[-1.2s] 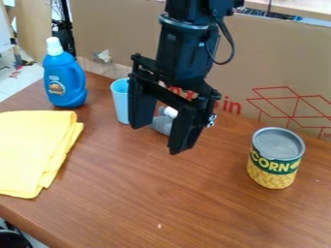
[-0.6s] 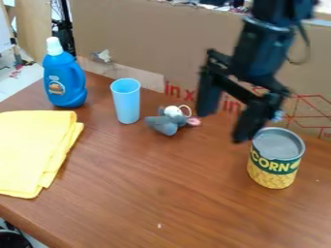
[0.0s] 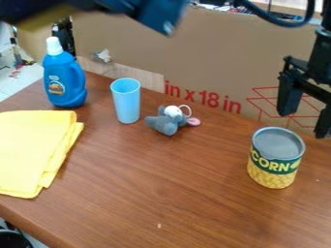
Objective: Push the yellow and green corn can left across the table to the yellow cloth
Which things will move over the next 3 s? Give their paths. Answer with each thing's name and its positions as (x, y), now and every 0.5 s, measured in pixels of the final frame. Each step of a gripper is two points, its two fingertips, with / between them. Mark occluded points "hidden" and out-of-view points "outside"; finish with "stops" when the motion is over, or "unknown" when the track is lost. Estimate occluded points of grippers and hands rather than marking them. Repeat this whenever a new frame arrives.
yellow and green corn can: (275, 158) (273, 158) (256, 159) (209, 159) (158, 159) (114, 161) (92, 161)
black robot gripper: (287, 113)/(323, 136) (302, 138)/(329, 161) (290, 159)/(320, 183) (242, 163)/(273, 186) (191, 167)/(220, 188) (147, 170)/(177, 189) (122, 164)/(154, 180)

